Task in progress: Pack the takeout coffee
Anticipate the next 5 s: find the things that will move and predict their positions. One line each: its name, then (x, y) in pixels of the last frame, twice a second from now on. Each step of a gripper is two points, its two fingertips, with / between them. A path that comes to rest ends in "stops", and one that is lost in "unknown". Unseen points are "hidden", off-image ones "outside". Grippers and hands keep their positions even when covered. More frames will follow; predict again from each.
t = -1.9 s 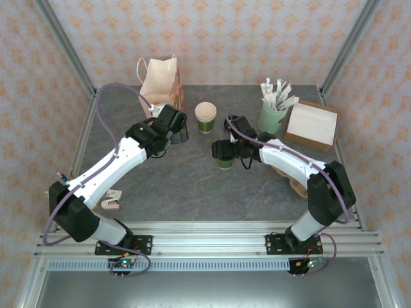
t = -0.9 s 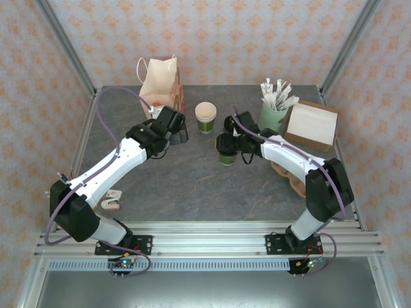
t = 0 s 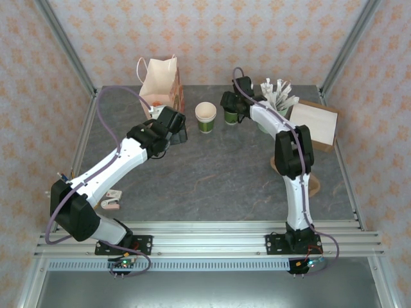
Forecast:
green coffee cup with black lid: (231, 112) (230, 103) stops
pink paper bag: (162, 98) (162, 98) (162, 98) (162, 98) (162, 98) (165, 101) (177, 120) (189, 138) (197, 148) (198, 145) (198, 143)
brown pulp cup carrier: (295, 175) (295, 175) (295, 175) (295, 175) (295, 175) (295, 174) (294, 174) (293, 173) (289, 172) (274, 170) (271, 168)
robot's left gripper: (153, 135)/(178, 130) (151, 134)/(176, 129) (143, 130)/(169, 125) (122, 124)/(148, 116) (127, 91)/(146, 88) (144, 93)/(144, 93) (155, 133)/(155, 133) (168, 141)/(168, 141) (176, 141)/(177, 141) (178, 140)/(178, 140) (179, 139)/(179, 139)
robot's right gripper: (226, 101)/(242, 106) (223, 92)/(241, 98) (222, 91)/(241, 98) (224, 77)/(245, 84) (232, 100)/(256, 104) (272, 133)/(296, 141) (288, 169)/(307, 184) (287, 168)/(300, 178) (283, 164)/(298, 175) (263, 151)/(272, 172) (260, 158)/(279, 152)

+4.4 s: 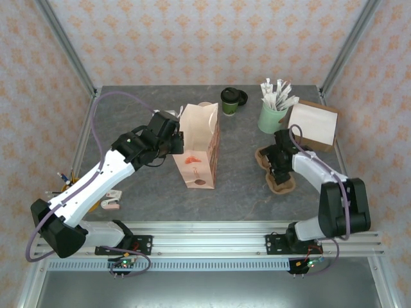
brown pulp cup carrier: (275, 170) (271, 168) (271, 168) (271, 168) (271, 168) (272, 168) (275, 161) (277, 131) (271, 106) (261, 90) (237, 89)
robot's left gripper: (178, 140)/(178, 140) (179, 139)/(179, 139) (178, 138)/(178, 138) (177, 137)/(177, 137) (180, 139)/(182, 139) (166, 138)/(186, 143) (132, 112)/(158, 111) (173, 89)/(190, 97) (186, 86)/(197, 97) (197, 92)/(203, 103) (205, 105)/(205, 105)
robot's right gripper: (265, 157)/(275, 177) (260, 148)/(280, 150) (266, 168)/(277, 154) (267, 158)/(289, 159) (269, 156)/(282, 175) (268, 163)/(273, 177) (273, 157)/(274, 160) (278, 124)/(279, 127) (265, 92)/(269, 92) (252, 79)/(255, 78) (225, 77)/(228, 75)

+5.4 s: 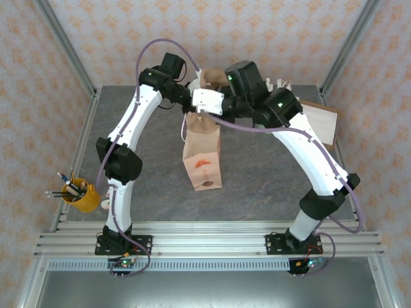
pink paper bag: (203, 146) (208, 145) (212, 146) (215, 150) (216, 153) (216, 153) (215, 153) (214, 153) (215, 152) (215, 151) (212, 149)
brown pulp cup carrier: (209, 101) (206, 122) (209, 132) (213, 138) (215, 141) (215, 142) (215, 143) (214, 144) (215, 145) (215, 147) hidden
robot's left gripper: (208, 108)/(208, 108) (210, 104)/(210, 104) (216, 106)/(216, 107) (216, 103)/(218, 107) (170, 84)/(190, 90) (182, 112)/(195, 116) (197, 114)/(197, 114) (199, 114)/(199, 114) (193, 112)/(193, 112) (192, 107)/(192, 107) (197, 111)/(197, 111)
robot's right gripper: (207, 108)/(207, 104) (206, 133)/(205, 129) (207, 145)/(206, 142) (213, 146)/(212, 143) (214, 147)/(214, 144) (214, 148)/(214, 145) (214, 150)/(214, 147) (213, 152)/(214, 150) (215, 153)/(216, 150) (217, 155)/(218, 153) (214, 156)/(214, 153)

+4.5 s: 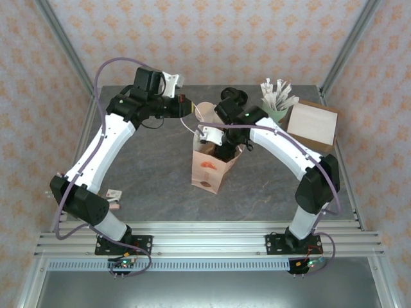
pink paper bag: (215, 151) (212, 149) (211, 148) (209, 146) (207, 143) (205, 142) (204, 141) (204, 142) (208, 148) (209, 152) (209, 155)
brown pulp cup carrier: (215, 147) hidden hidden hidden hidden hidden hidden hidden hidden (213, 157) (212, 160)
robot's left gripper: (192, 107)/(192, 107) (196, 110)/(197, 110) (191, 109)/(192, 109) (191, 108)/(191, 108) (187, 112)/(187, 112) (182, 109)/(183, 109) (183, 107)/(183, 107) (183, 109)/(183, 109) (181, 107)/(181, 107) (186, 114)/(186, 114) (184, 112)/(185, 112)
robot's right gripper: (217, 155)/(218, 153) (214, 156)/(214, 153) (213, 160)/(214, 158) (209, 159)/(210, 157) (204, 148)/(205, 146) (202, 156)/(203, 154) (206, 162)/(208, 160) (199, 158)/(203, 154) (193, 149)/(207, 132) (196, 143)/(215, 130) (199, 156)/(209, 144)

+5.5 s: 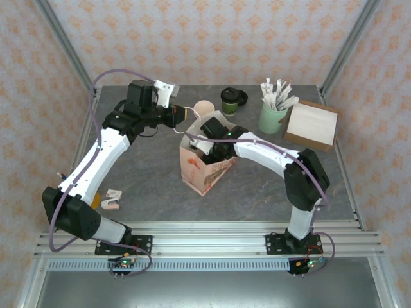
pink paper bag: (207, 152) (205, 149) (202, 146) (201, 143) (206, 147) (199, 136) (197, 137) (195, 138) (193, 136) stops
brown pulp cup carrier: hidden hidden hidden hidden (211, 156) (201, 146) (199, 144) (197, 143) stops
stack of green paper cups: (204, 116) (204, 116) (204, 116) (204, 116) (204, 116) hidden hidden (203, 114) (200, 110) (195, 105) (189, 102)
robot's left gripper: (186, 112)/(186, 112) (185, 111)/(186, 111) (184, 108)/(184, 108) (182, 105)/(183, 105) (183, 107)/(183, 107) (178, 106)/(178, 106) (175, 109)/(176, 109) (174, 112)/(175, 112) (167, 131)/(169, 131) (142, 123)/(160, 123) (163, 111)/(174, 110)
robot's right gripper: (207, 163)/(207, 163) (205, 163)/(205, 163) (204, 165)/(204, 165) (197, 146)/(200, 142) (201, 106)/(226, 98) (226, 87)/(251, 94) (212, 124)/(222, 125) (208, 121)/(208, 121) (200, 125)/(200, 125) (205, 125)/(205, 125) (204, 126)/(204, 126)

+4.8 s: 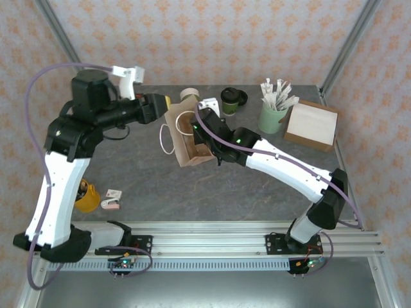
pink paper bag: (190, 132) (191, 137) (191, 141) (190, 142) (192, 144) (194, 144) (195, 143) (198, 142) (201, 140) (201, 140) (205, 140)
brown pulp cup carrier: (196, 139) (193, 144) (191, 148) (191, 150) (193, 152) (195, 152) (196, 151) (199, 150) (203, 149) (201, 148) hidden
robot's left gripper: (161, 100)/(169, 100) (163, 111)/(172, 110) (192, 121)/(192, 121) (188, 129)/(188, 129) (194, 125)/(194, 125) (200, 123)/(200, 123) (200, 130)/(200, 130) (201, 132)/(201, 132) (194, 132)/(194, 132) (203, 138)/(203, 138) (206, 144)/(206, 144)
robot's right gripper: (204, 123)/(204, 123) (207, 129)/(208, 129) (204, 128)/(204, 128) (209, 126)/(209, 126) (209, 128)/(209, 128) (212, 128)/(213, 128) (213, 127)/(213, 128) (217, 129)/(217, 129) (218, 126)/(218, 126) (219, 129)/(219, 129) (223, 131)/(223, 132)

